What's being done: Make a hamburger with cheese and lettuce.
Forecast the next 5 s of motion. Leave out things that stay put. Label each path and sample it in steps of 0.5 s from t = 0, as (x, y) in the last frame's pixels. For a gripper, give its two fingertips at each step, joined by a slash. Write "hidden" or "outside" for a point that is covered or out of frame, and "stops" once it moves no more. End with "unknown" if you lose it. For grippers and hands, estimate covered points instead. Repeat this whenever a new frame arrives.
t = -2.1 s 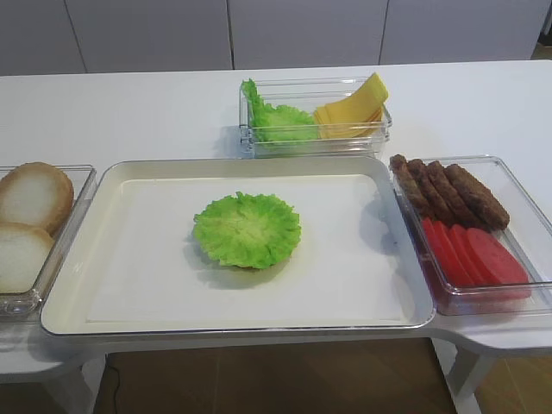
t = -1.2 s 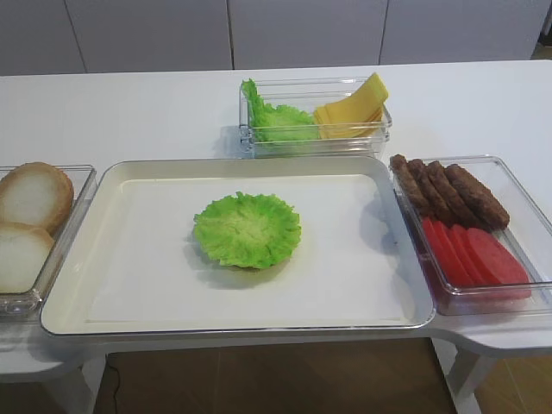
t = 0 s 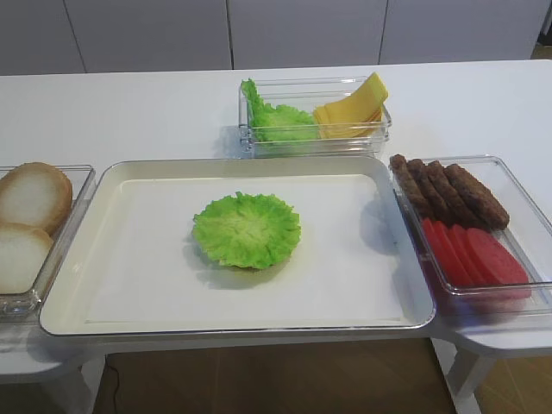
red tomato slice: (440, 253) (440, 253) (440, 253) (440, 253) (440, 253) (440, 253) (440, 252) (440, 251) (441, 250) (436, 212) (414, 145)
robot's right gripper: outside (550, 132)/outside (456, 165)/(499, 164) (404, 225)/(442, 210) (411, 238)/(436, 226) (412, 241)/(436, 229) (421, 237)/(430, 232) (423, 235)/(429, 232) (425, 226)/(431, 223) (426, 188)/(432, 186) (401, 108)/(408, 106)

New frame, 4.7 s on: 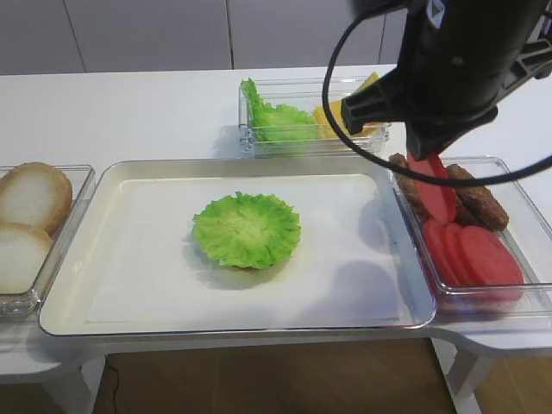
red tomato slice: (432, 185) (400, 118) (343, 156) (300, 190) (285, 200) (274, 208) (261, 220) (249, 230) stops
robot's right gripper: (418, 148)/(425, 146) (391, 69)/(398, 68) (298, 115)/(303, 112) (279, 162)/(284, 159) (264, 172)/(269, 170) (252, 183)/(257, 180) (242, 187)/(251, 182) (218, 200)/(255, 183) (249, 173)/(289, 158) (434, 79)/(477, 79) outside

